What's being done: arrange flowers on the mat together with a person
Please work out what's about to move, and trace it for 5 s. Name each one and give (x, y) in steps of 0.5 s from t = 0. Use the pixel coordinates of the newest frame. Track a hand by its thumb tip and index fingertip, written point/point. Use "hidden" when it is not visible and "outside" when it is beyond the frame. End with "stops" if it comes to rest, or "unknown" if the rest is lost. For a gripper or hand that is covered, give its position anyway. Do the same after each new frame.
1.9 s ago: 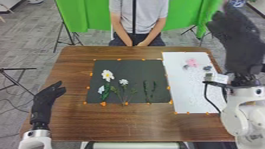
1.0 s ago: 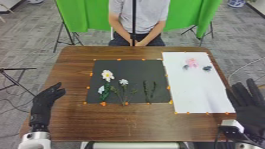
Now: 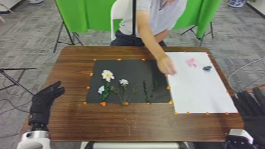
light blue flower: (172, 74) (133, 87) stops
dark blue flower: (207, 68) (207, 68) (207, 68) (207, 68) (207, 68) (207, 68) (207, 68) (207, 69) (204, 70) (188, 71) (169, 72)
right robot hand: (232, 97)/(237, 94) (226, 89)/(231, 86) (223, 84)/(227, 80) (220, 78)/(222, 73) (215, 70)/(218, 63) (206, 69)/(215, 59) (203, 68)/(210, 58) (204, 72)/(207, 64) (202, 72)/(204, 67) (187, 73)/(188, 68) (168, 74)/(169, 69)
human hand on the left: (174, 71)/(173, 75) (134, 84)/(132, 87) (133, 69)/(132, 72) (133, 55)/(131, 57) (132, 46)/(131, 49) stops
human hand on the right: outside (146, 46)/(144, 48) (145, 46)/(143, 49) (144, 46)/(143, 49) (144, 46)/(142, 49) (144, 46)/(142, 49) (144, 46)/(142, 49) (144, 46)/(142, 49) (139, 10)/(138, 10) outside outside

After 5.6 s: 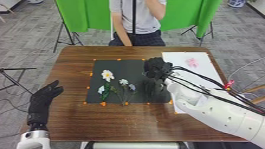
dark blue flower: (146, 74) (149, 76) (150, 79) (150, 81) stops
pink flower: (192, 63) (192, 63) (192, 63) hidden hidden hidden hidden (192, 63) (174, 80) (163, 90) (163, 90)
right robot hand: (147, 75)/(146, 70) (150, 77)/(149, 72) (149, 81)/(148, 75) (152, 73)/(151, 66) (156, 62)/(155, 53) (170, 67)/(170, 58) (186, 75)/(189, 68) (203, 83)/(208, 78) (202, 83)/(208, 78) (202, 82)/(207, 78) (200, 82)/(205, 77)
human hand on the left: (132, 46)/(131, 49) (132, 46)/(131, 49) (132, 45)/(131, 48) (134, 43)/(133, 47) (135, 42)/(134, 46) (151, 47)/(150, 51) (172, 54)/(170, 58) (192, 61)/(190, 65) (185, 56)/(183, 60) (163, 48)/(161, 52) (135, 41)/(134, 45)

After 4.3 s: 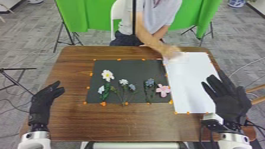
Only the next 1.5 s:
human hand on the left: (181, 53)/(179, 58) (137, 39)/(135, 44) (132, 43)/(132, 47) (133, 44)/(132, 47)

